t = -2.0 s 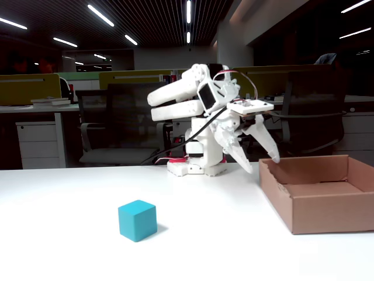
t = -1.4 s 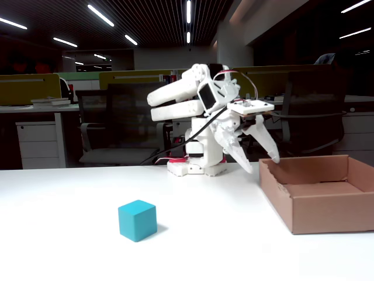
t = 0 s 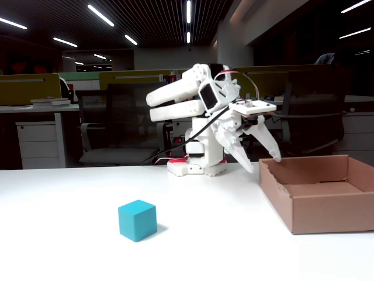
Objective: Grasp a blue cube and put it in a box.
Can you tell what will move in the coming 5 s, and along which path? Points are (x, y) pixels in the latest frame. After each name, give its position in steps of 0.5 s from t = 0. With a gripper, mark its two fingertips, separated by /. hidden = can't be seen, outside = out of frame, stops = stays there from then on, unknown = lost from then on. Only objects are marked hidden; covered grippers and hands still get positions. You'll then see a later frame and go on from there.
blue cube: (137, 220) (137, 220) (137, 220) (137, 220) (137, 220) (137, 220) (136, 220) (135, 221) (129, 205) (171, 160) (232, 147)
white robot gripper: (252, 172)/(279, 161) (247, 161)/(277, 150) (225, 139)/(264, 129) (191, 161)/(226, 160) (156, 184)/(188, 191) (135, 200)/(163, 212) (132, 207)/(156, 219) (130, 213)/(148, 225) (124, 199)/(142, 209) (158, 157)/(187, 163) (215, 145)/(250, 146)

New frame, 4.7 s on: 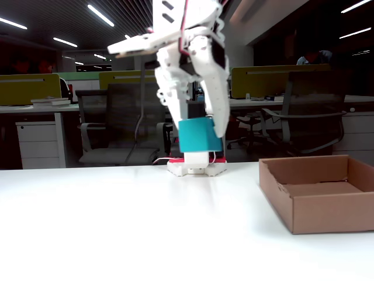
blue cube: (200, 135) (253, 154) (306, 174) (330, 186) (333, 189) stops
white robot gripper: (182, 132)/(220, 136) (236, 153)/(270, 152) (290, 174)/(321, 169) (315, 187)/(345, 180) (318, 189)/(352, 183) (316, 186)/(360, 179) (314, 163)/(361, 153) (301, 136)/(348, 123) (287, 120)/(327, 104) (283, 129)/(316, 112) (282, 151)/(309, 132)

